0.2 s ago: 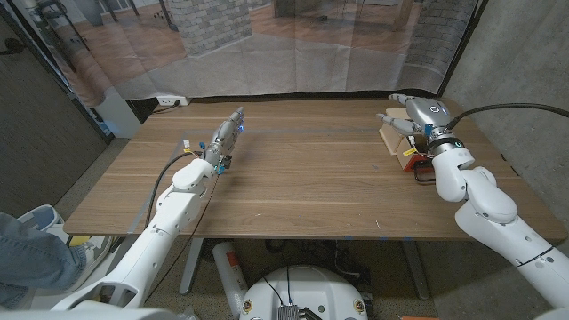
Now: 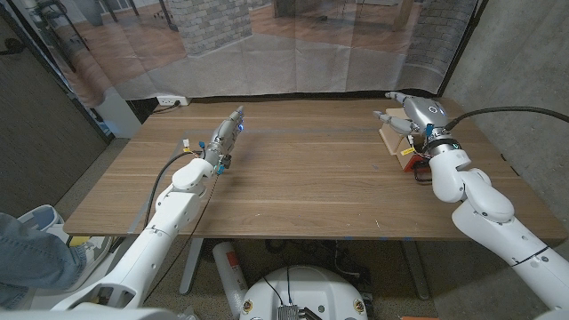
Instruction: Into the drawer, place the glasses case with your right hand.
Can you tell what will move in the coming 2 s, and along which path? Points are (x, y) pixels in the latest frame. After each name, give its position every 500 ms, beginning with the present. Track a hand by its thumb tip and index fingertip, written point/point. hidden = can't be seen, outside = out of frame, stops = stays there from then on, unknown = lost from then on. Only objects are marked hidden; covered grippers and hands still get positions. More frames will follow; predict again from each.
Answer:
right robot hand: (373, 112)/(385, 94) (366, 108)/(377, 93) (359, 104)/(368, 93) (355, 103)/(361, 96) (354, 104)/(357, 100)

